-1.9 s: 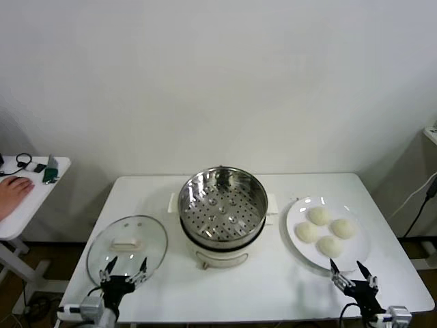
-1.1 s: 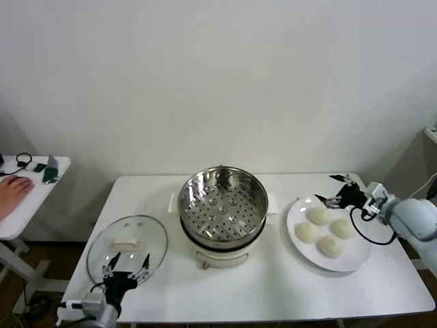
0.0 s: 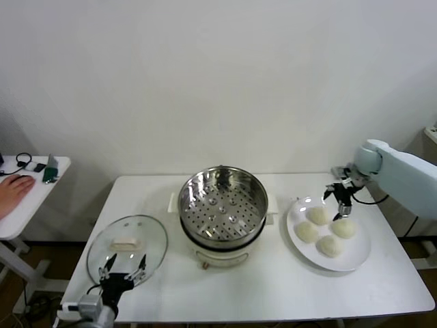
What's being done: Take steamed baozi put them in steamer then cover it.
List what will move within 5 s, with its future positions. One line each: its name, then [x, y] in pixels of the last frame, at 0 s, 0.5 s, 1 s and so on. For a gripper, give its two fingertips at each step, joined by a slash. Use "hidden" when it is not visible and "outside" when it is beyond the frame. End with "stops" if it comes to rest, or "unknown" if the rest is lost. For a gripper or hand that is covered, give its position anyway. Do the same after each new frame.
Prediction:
white baozi: [319, 216] [318, 216] [317, 214] [295, 191] [261, 154] [228, 180] [225, 185] [222, 189] stops
robot's right gripper: [322, 201]/[331, 222] [319, 203]/[325, 224] [317, 208]/[321, 223] [307, 176]/[313, 192] [243, 152]/[260, 165] [216, 179]/[235, 185] [214, 187]/[232, 192] [217, 176]/[241, 184] [293, 159]/[310, 180] [323, 205]/[330, 230] [314, 216]/[317, 239]

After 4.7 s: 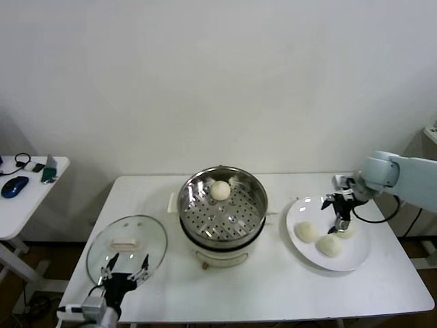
white baozi: [307, 232] [306, 232] [305, 232] [290, 213] [257, 172] [208, 184] [201, 204] [199, 209] stops
robot's right gripper: [321, 212]/[326, 236] [308, 218]/[311, 241] [304, 223]/[305, 242] [299, 202]/[302, 220] [254, 157]/[258, 177] [204, 181]/[209, 202] [198, 196]/[203, 216] [198, 190]/[203, 214] [270, 177]/[278, 202] [324, 216]/[332, 242] [331, 230]/[338, 254]

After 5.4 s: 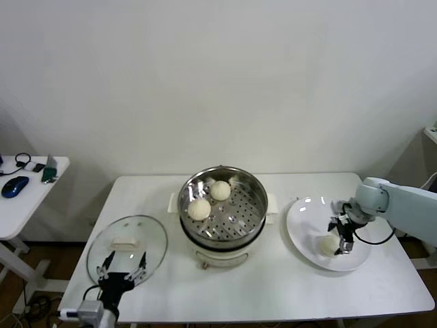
white baozi: [330, 246] [326, 243] [307, 197] [247, 187] [226, 215] [223, 229] stops
robot's right gripper: [328, 232]/[334, 255] [323, 233]/[328, 252] [300, 185]/[310, 203] [231, 173]/[252, 184] [214, 215]/[236, 217] [210, 230]/[235, 230] [227, 201]/[255, 205] [325, 178]/[349, 197] [353, 212]/[368, 236] [349, 215]/[359, 238] [339, 215]/[347, 237]

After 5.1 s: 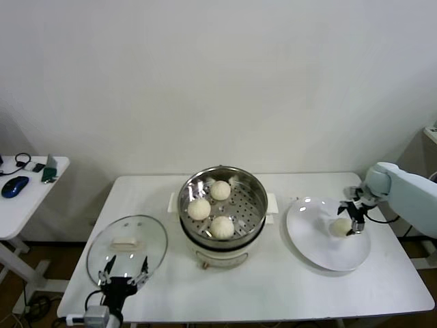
white baozi: [342, 228] [323, 201] [304, 174] [281, 181] [258, 197] [244, 207] stops
robot's left gripper: [114, 256]/[145, 256] [112, 256]/[143, 256] [112, 253]/[143, 253] [115, 251]/[145, 252] [112, 252]/[142, 252] [110, 253]/[141, 253] [108, 252]/[139, 252] [110, 249]/[141, 249] [112, 243]/[142, 246] [109, 236]/[140, 242] [96, 229]/[123, 240]
robot's right gripper: [338, 215]/[346, 236] [338, 216]/[344, 232] [308, 170]/[315, 187] [253, 164]/[261, 184] [239, 191]/[248, 210] [240, 198]/[249, 217] [234, 186]/[243, 210] [244, 135]/[238, 160] [323, 134]/[303, 150] [347, 187]/[324, 195] [351, 251]/[326, 253]

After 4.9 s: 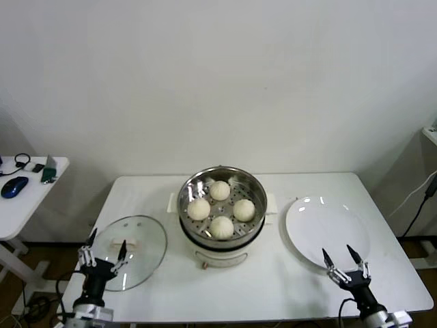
glass lid with white handle: [127, 252] [127, 252] [127, 252] [127, 252] [126, 251] [124, 250] [120, 234] [124, 202] [171, 196] [202, 197] [215, 201]
robot's left gripper: [97, 230]/[126, 240] [109, 234]/[123, 247] [117, 234]/[125, 248] [119, 227]/[125, 241] [121, 228]/[125, 238] [121, 235]/[122, 236] [112, 219]/[112, 221] [98, 182]/[99, 183] [155, 174]/[156, 176] [205, 173]/[206, 175] [218, 178]/[218, 180]
robot's right gripper: [351, 243]/[326, 246] [350, 272]/[324, 271] [350, 283]/[323, 281] [349, 286]/[322, 284] [347, 286]/[320, 284] [348, 287]/[321, 285] [352, 286]/[324, 285] [355, 283]/[326, 282] [350, 272]/[321, 272] stops

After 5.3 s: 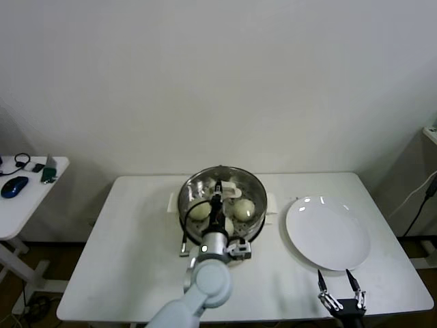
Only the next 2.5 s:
robot's left gripper: [219, 181]/[219, 182] [220, 182]/[220, 184] [221, 179]/[223, 189] [200, 177]/[213, 196] [145, 198]/[175, 210] [125, 233]/[155, 237]
robot's right gripper: [351, 271]/[322, 270] [349, 270]/[320, 270] [349, 271]/[320, 269] [352, 269]/[324, 266] [355, 265]/[326, 263] [352, 262]/[324, 260]

